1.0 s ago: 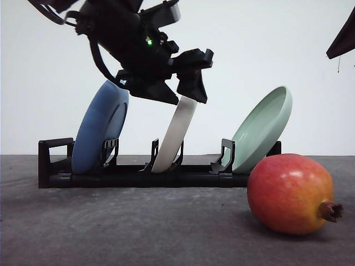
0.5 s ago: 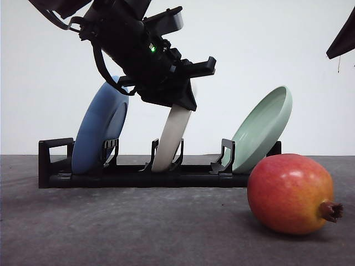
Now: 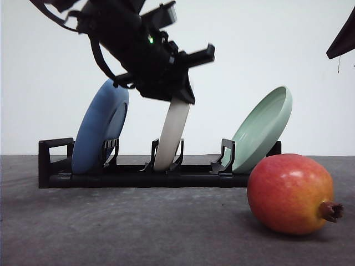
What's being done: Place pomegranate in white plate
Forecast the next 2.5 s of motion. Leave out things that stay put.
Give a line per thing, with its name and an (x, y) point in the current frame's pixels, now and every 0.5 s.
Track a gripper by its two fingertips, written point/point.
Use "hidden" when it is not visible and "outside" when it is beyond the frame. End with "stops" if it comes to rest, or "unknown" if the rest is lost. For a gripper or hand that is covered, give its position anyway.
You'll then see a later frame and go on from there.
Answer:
white plate: (172, 123) (165, 81) (142, 69) (114, 109) (115, 164) (115, 209)
robot's left gripper: (195, 102)/(196, 102) (186, 46)/(186, 46) (170, 8)/(171, 8) (129, 83)/(129, 83) (130, 192)/(130, 194) (116, 224)/(112, 262)

